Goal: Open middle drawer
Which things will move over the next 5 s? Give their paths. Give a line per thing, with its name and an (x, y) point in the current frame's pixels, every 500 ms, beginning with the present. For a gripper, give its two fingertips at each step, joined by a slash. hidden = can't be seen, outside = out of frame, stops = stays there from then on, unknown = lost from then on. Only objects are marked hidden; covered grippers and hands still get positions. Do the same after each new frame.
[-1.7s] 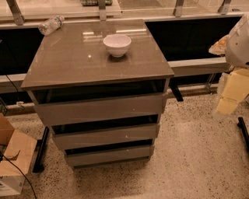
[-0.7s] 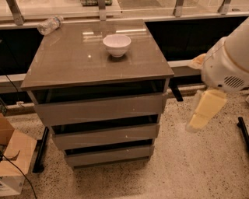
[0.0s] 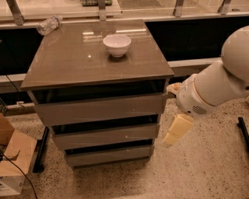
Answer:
robot gripper: (167, 89)/(165, 145) (164, 91)/(159, 146) (159, 98)/(151, 148) (153, 107)/(145, 152) (150, 109)/(143, 154) (149, 111)/(142, 155) (147, 114)/(142, 157) (145, 115)/(142, 155) (144, 117)/(140, 153) (142, 119)/(139, 151) (141, 120)/(137, 149)

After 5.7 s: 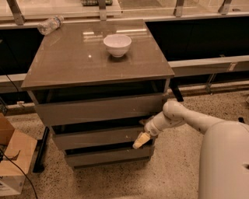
gray wooden drawer: (106, 135) (106, 137) (106, 140) (106, 141) (106, 141) (106, 140) (106, 140) (107, 143) (107, 146) (107, 147) (107, 148)
robot gripper: (140, 122)/(135, 147) (139, 126)/(137, 141) (139, 131)/(139, 140) (138, 134)/(139, 140) (137, 134)/(138, 139) (141, 131)/(139, 150) (142, 131)/(139, 153) (141, 137)/(141, 150) (142, 143)/(142, 154) (142, 145)/(143, 157) (145, 143)/(144, 162)

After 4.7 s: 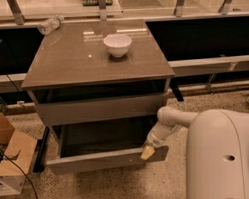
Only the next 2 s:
gray wooden drawer: (107, 147) (107, 148) (107, 148) (107, 150) (108, 154)
robot gripper: (143, 146)/(143, 158) (145, 142)/(144, 164) (146, 139)/(144, 169) (147, 146)/(143, 172) (146, 155)/(144, 173)

